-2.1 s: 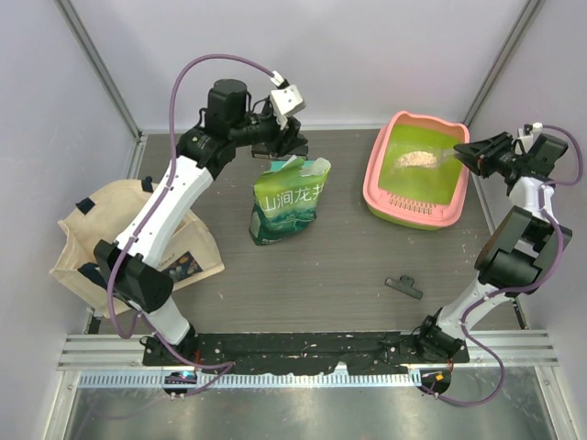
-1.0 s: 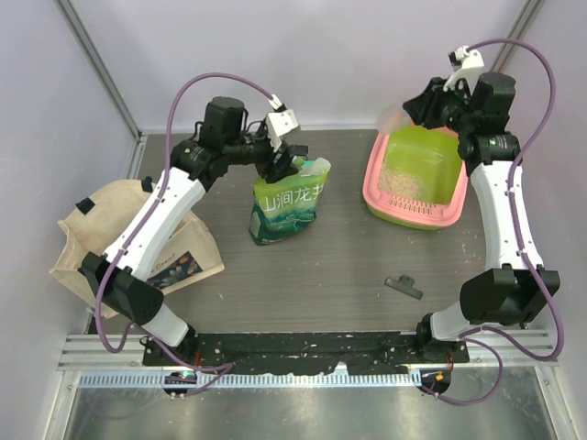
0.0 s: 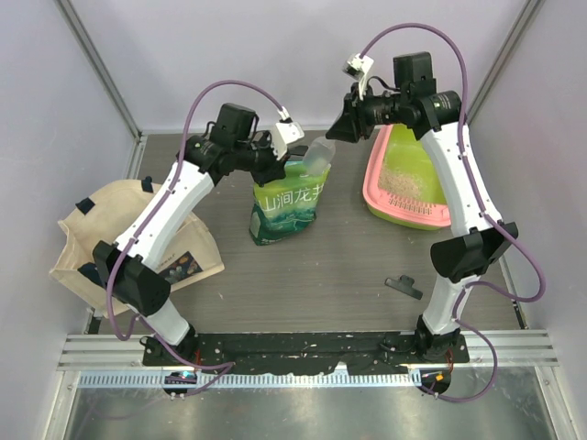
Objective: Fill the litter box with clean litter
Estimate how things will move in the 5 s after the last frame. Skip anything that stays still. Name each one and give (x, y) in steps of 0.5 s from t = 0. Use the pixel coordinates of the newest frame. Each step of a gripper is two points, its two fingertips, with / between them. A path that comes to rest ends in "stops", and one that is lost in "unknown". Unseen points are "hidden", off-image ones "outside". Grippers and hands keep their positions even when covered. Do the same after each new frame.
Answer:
clear plastic scoop: (319, 154) (323, 160) (318, 170) (315, 177) (314, 178) hidden hidden (317, 170) (318, 170) stops
robot's right gripper: (328, 135)/(331, 130) (328, 144)/(331, 137) (315, 167)/(315, 159) (316, 185)/(316, 178) (312, 166)/(317, 162) (310, 177)/(316, 174) (305, 174)/(311, 172) (317, 168)/(322, 170) (326, 157)/(329, 161) (334, 157)/(336, 162) (341, 152)/(341, 156)

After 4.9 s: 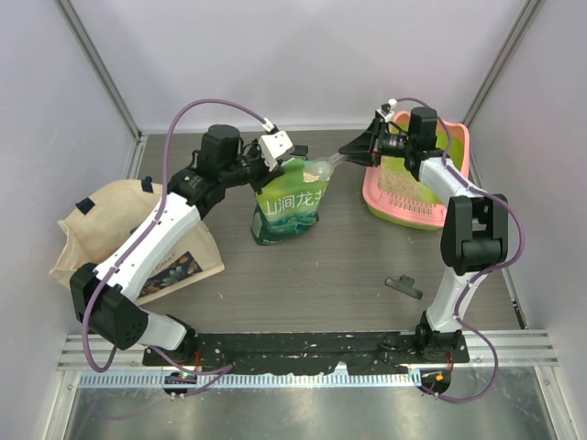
clear plastic scoop: (322, 169) (326, 170) (334, 164) (339, 162) (343, 160) (351, 158) (371, 155) (392, 154) (408, 157) (423, 164) (443, 159)
robot's right gripper: (340, 152)/(341, 156) (346, 153)/(346, 157) (358, 147)/(358, 152) (362, 144)/(362, 149) (367, 145)/(366, 150) (376, 142)/(376, 147) (401, 142)/(400, 147) (422, 144)/(421, 149) (441, 146)/(439, 151) (455, 155)/(454, 161) (463, 146)/(468, 151)

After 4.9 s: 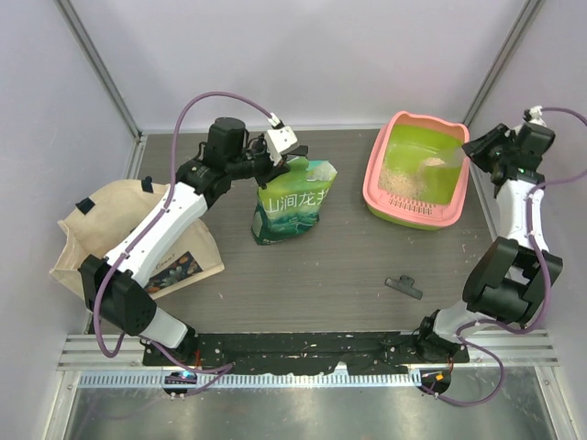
clear plastic scoop: (444, 160) (434, 147) (328, 161) (321, 174) hidden hidden hidden hidden hidden (301, 183) (308, 180)
green litter bag: (291, 201) (291, 201) (291, 202) (290, 202) (290, 203) (289, 203) (288, 203) (285, 203) (279, 210) stops
robot's left gripper: (291, 169)/(291, 169) (291, 171)/(291, 171) (290, 172)/(290, 173) (287, 173)/(287, 173) (287, 173)/(287, 173) (286, 173)/(286, 174) (287, 174)/(287, 175) (287, 174)/(288, 175) (287, 177)/(288, 177) (283, 181)/(283, 181) (279, 182)/(279, 182)
robot's right gripper: (464, 147)/(469, 151) (435, 130)/(442, 130) (343, 141)/(346, 136) (329, 163)/(330, 156) (317, 163)/(322, 159) (310, 168)/(316, 165) (301, 181)/(308, 178) (296, 182)/(302, 180) (291, 184)/(295, 186) (305, 178)/(307, 182) (319, 169)/(320, 173)

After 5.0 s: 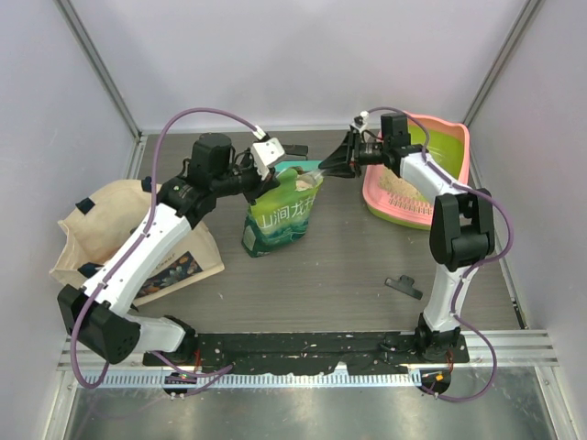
clear plastic scoop: (309, 180) (317, 177) (322, 174) (323, 174) (323, 173) (325, 172) (327, 171) (328, 171) stops
robot's left gripper: (279, 182)/(279, 182) (289, 170)/(289, 171) stops
robot's right gripper: (320, 168)/(322, 172) (331, 164)/(332, 169) (339, 159)/(340, 163) (342, 158)/(342, 163) (344, 157)/(344, 161) (347, 156)/(347, 161) (354, 153)/(353, 158) (355, 153)/(355, 157) (355, 153)/(355, 157) (355, 151)/(355, 156) (358, 150)/(358, 155)

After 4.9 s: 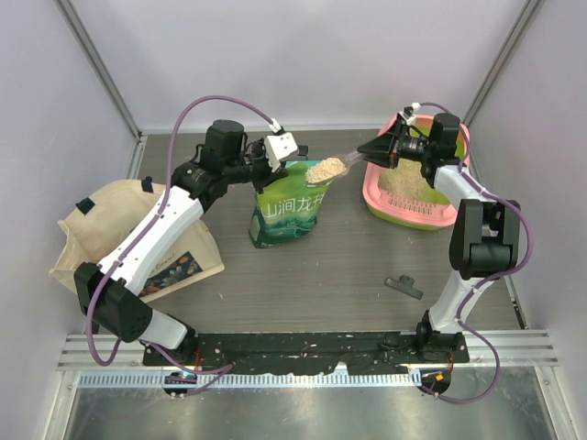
clear plastic scoop: (331, 168) (332, 168) (333, 168) (337, 166) (346, 164) (365, 158) (401, 152) (424, 160) (442, 165) (431, 165) (369, 224)
robot's right gripper: (358, 150)/(358, 155) (361, 150)/(361, 154) (363, 151)/(362, 155) (366, 149)/(366, 154) (376, 148)/(376, 153) (396, 144)/(396, 149) (429, 141)/(428, 146) (458, 151)/(458, 156) (463, 155)/(468, 159) (437, 143)/(445, 142) (377, 210)/(380, 208)

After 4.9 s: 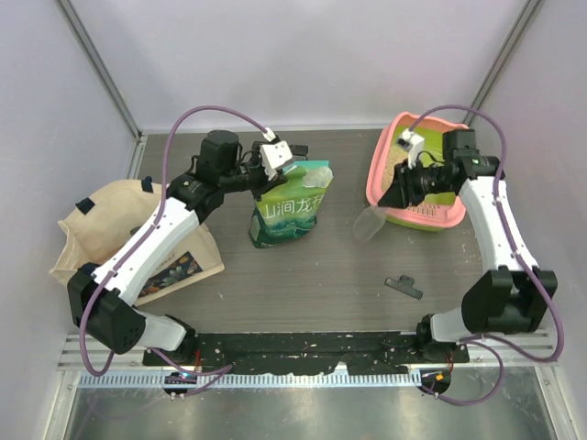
clear plastic scoop: (370, 223) (362, 238) stops
robot's left gripper: (287, 179)/(287, 179) (282, 184)/(282, 185) (283, 185)/(283, 185) (284, 184)/(284, 185) (285, 183)/(285, 183) (289, 183)/(289, 183) (290, 184)/(290, 184) (290, 182)/(290, 182) (290, 181)/(290, 181) (289, 181)/(289, 181) (285, 153)/(290, 162)
robot's right gripper: (379, 203)/(383, 201) (362, 225)/(365, 224) (353, 215)/(367, 210) (321, 181)/(337, 174) (326, 180)/(326, 180) (332, 187)/(332, 187) (362, 176)/(375, 171) (344, 227)/(351, 207) (330, 212)/(336, 195) (321, 210)/(325, 197) (317, 206)/(320, 198)

